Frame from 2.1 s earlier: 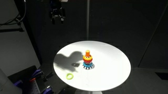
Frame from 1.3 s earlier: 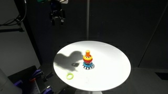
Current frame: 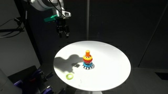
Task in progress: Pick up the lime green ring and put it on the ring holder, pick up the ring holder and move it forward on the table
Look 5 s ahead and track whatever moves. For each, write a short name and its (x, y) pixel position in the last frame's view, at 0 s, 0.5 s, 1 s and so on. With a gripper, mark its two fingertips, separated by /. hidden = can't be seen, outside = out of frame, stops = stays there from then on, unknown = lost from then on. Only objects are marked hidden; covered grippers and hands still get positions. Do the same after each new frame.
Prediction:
gripper: (67, 39)/(61, 38) (70, 45)/(64, 44) (71, 50)/(66, 48) (71, 52)/(66, 49) (71, 52)/(66, 49) (72, 53)/(67, 50) (73, 58)/(68, 54) (73, 64)/(68, 59) (72, 71)/(68, 65) (72, 77)/(68, 70) (72, 79)/(68, 72)

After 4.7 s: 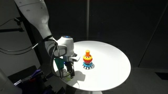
lime green ring: (70, 76) (70, 76) (69, 77) (69, 77) (71, 73) (74, 65) (77, 57) (80, 52) (81, 49) (84, 51) (86, 52)
gripper: (72, 78)/(68, 72) (72, 79)/(68, 72) (72, 79)/(68, 73) (72, 79)/(69, 74) (73, 76)/(70, 71) (77, 67)/(74, 63) (80, 59)/(77, 55) (83, 53)/(79, 50) (84, 51)/(81, 48) (87, 51)/(84, 47) (89, 53)/(86, 49)

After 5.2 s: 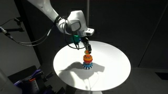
lime green ring: (87, 52) (87, 54) (87, 55) (87, 56) (87, 56) (83, 56) (79, 57) (75, 58) (74, 60) (73, 61) (73, 61)
colorful ring holder with orange post: (88, 61) (88, 61) (88, 61) (88, 61) (87, 61) (83, 62) (79, 62) (76, 63) (75, 65) (73, 67) (73, 67)
gripper: (90, 53)/(87, 50) (90, 56)/(87, 52) (90, 56)/(86, 52) (89, 56)/(86, 53) (88, 56)/(86, 54) (84, 56)/(82, 54) (79, 57)/(77, 55) (75, 58)/(73, 56) (74, 60)/(71, 58) (73, 61)/(70, 58) (73, 58)/(68, 55)

